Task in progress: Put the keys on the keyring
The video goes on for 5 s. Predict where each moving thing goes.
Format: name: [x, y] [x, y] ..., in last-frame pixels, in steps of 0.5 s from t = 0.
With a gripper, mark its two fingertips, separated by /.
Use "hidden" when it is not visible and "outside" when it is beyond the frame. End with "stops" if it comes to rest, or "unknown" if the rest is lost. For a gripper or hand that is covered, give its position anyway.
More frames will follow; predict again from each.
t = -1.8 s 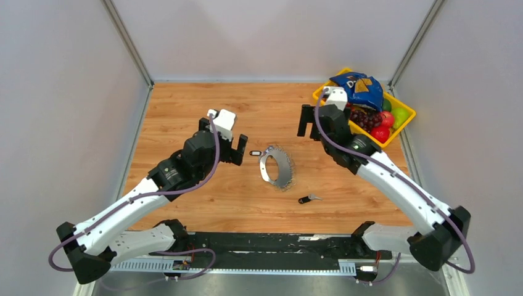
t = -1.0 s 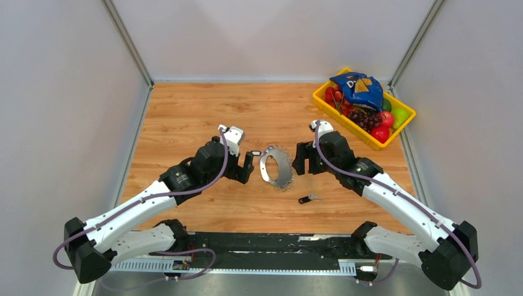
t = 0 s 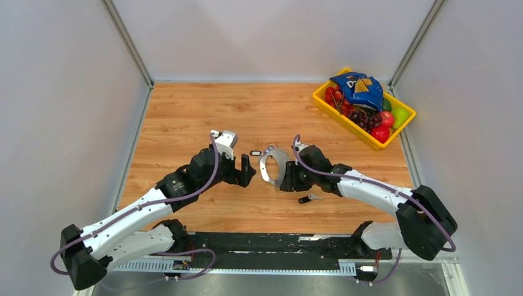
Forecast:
large metal keyring with tags: [276, 167] [276, 167] [276, 167] [276, 167] [276, 167] [275, 167] [275, 167] [272, 164] [273, 178] [273, 192] [269, 192]
robot's left gripper: [234, 163]/[254, 170] [234, 163]/[254, 170] [234, 163]/[254, 171] [234, 163]/[254, 171] [234, 163]/[254, 171] [234, 163]/[254, 171] [234, 164]/[254, 171] [243, 165]/[260, 175] [251, 160]/[263, 178] [258, 161]/[263, 184] [262, 162]/[266, 182]
robot's right gripper: [281, 188]/[287, 188] [282, 192]/[288, 192] [281, 192]/[286, 192] [283, 188]/[287, 189] [281, 186]/[284, 186] [280, 187]/[281, 187] [280, 187]/[280, 187] [275, 172]/[275, 172] [276, 167]/[276, 167] stops

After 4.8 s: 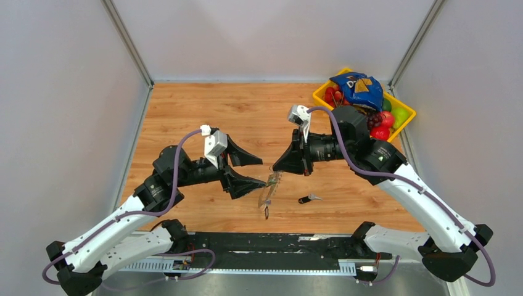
large metal keyring with tags: [270, 191] [268, 194] [267, 197] [266, 196] [264, 193] [264, 184] [259, 175] [256, 183] [255, 174] stops
robot's left gripper: [261, 162]/[265, 183] [264, 163]/[266, 181] [267, 172]/[267, 180] [266, 179]/[266, 179] [265, 176]/[265, 176] [263, 170]/[263, 170] [257, 164]/[257, 164] stops
robot's right gripper: [273, 167]/[273, 167] [271, 172]/[271, 172] [268, 175]/[268, 175] [267, 175]/[267, 175] [274, 174]/[275, 166] [282, 172]/[289, 165] [302, 194]/[310, 192] [309, 197]/[316, 196] [307, 196]/[313, 195] [310, 198]/[311, 198] [308, 190]/[308, 190]

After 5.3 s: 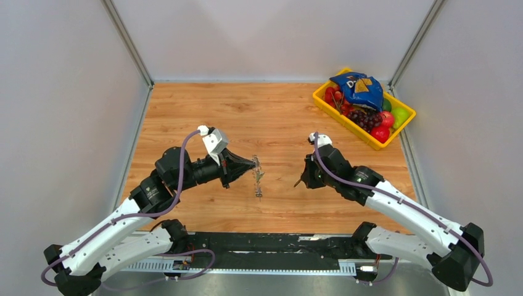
key with black tag: [299, 182] [302, 203] [299, 200] [299, 200] [299, 200] [299, 200] [299, 200] [299, 200] [301, 201] [301, 197] [295, 180]
robot's right gripper: [303, 178]/[303, 178] [304, 201]/[304, 201] [298, 200]/[301, 200] [299, 200]/[303, 199] [295, 197]/[301, 196] [294, 201]/[300, 200] [296, 200]/[299, 200] [299, 199]/[299, 199] [302, 199]/[302, 199] [302, 193]/[302, 193] [295, 176]/[295, 176]

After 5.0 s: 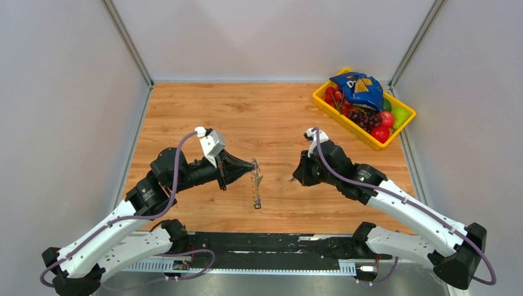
large metal keyring with tags: [257, 182] [258, 180] [260, 177] [258, 176] [237, 164] [214, 157] [202, 162] [205, 165] [204, 165] [206, 166] [212, 168]
key with black tag: [294, 179] [285, 185] [276, 210] [247, 218] [244, 218] [244, 218] [244, 218] hidden hidden hidden [250, 214]
robot's left gripper: [254, 166]/[254, 166] [256, 165]/[256, 165] [258, 162]/[258, 162] [255, 160]/[255, 160] [230, 143]/[230, 143] [202, 139]/[202, 139] [190, 144]/[190, 144] [192, 147]/[192, 147] [193, 148]/[193, 148] [194, 148]/[194, 148] [201, 149]/[201, 149]
robot's right gripper: [294, 175]/[294, 175] [287, 167]/[287, 167] [276, 162]/[276, 162] [277, 167]/[278, 165] [274, 195]/[280, 189] [255, 222]/[260, 210] [244, 227]/[249, 214] [242, 225]/[248, 212] [243, 221]/[247, 213] [248, 217]/[248, 217] [253, 199]/[253, 199]

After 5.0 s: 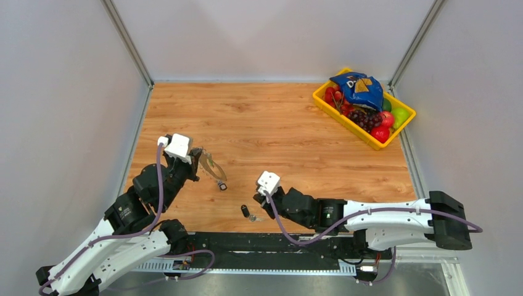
large metal keyring with tags: [212, 168] [211, 166] [212, 168] [212, 168] [212, 168] [212, 168] [215, 169] [223, 171] [233, 172] [236, 172] [238, 172]
key with black tag: [250, 214] [250, 214] hidden hidden hidden [245, 217] [249, 214] [267, 213] [274, 213] stops
robot's left gripper: [201, 149]/[201, 149] [202, 149]/[202, 149] [202, 149]/[202, 149] [202, 149]/[202, 149] [202, 149]/[202, 149] [202, 149]/[202, 149] [206, 151]/[206, 151] [216, 154]/[216, 154] [225, 154]/[225, 154] [230, 153]/[230, 153] [232, 153]/[232, 153]
robot's right gripper: [254, 198]/[254, 198] [254, 221]/[259, 212] [248, 223]/[252, 213] [247, 219]/[252, 211] [247, 218]/[249, 214] [249, 214]/[249, 214] [253, 210]/[253, 210] [271, 211]/[271, 211] [280, 213]/[282, 211] [282, 208]/[292, 202] [285, 218]/[294, 213]

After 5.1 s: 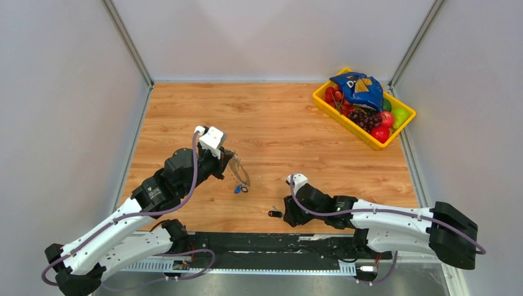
large metal keyring with tags: [239, 172] [239, 172] [239, 172] [239, 172] [239, 172] [240, 172] [244, 174] [250, 181] [253, 186] stops
key with black tag: [275, 213] [275, 213] [275, 213] [275, 213] [273, 212] [271, 209] [266, 199] [264, 191] [261, 184] [257, 182] [257, 182]
robot's left gripper: [232, 153]/[232, 153] [233, 153]/[233, 153] [233, 153]/[233, 153] [233, 153]/[233, 153] [233, 153]/[233, 153] [233, 153]/[233, 153] [239, 157]/[239, 157] [247, 167]/[247, 167] [250, 173]/[250, 173] stops
robot's right gripper: [284, 219]/[292, 215] [281, 218]/[287, 214] [281, 216]/[285, 214] [283, 216]/[284, 215] [282, 216]/[282, 216] [278, 213]/[278, 213] [269, 197]/[269, 197] [266, 184]/[266, 184] [264, 180]/[264, 180] [259, 178]/[259, 178] [257, 178]/[257, 178]

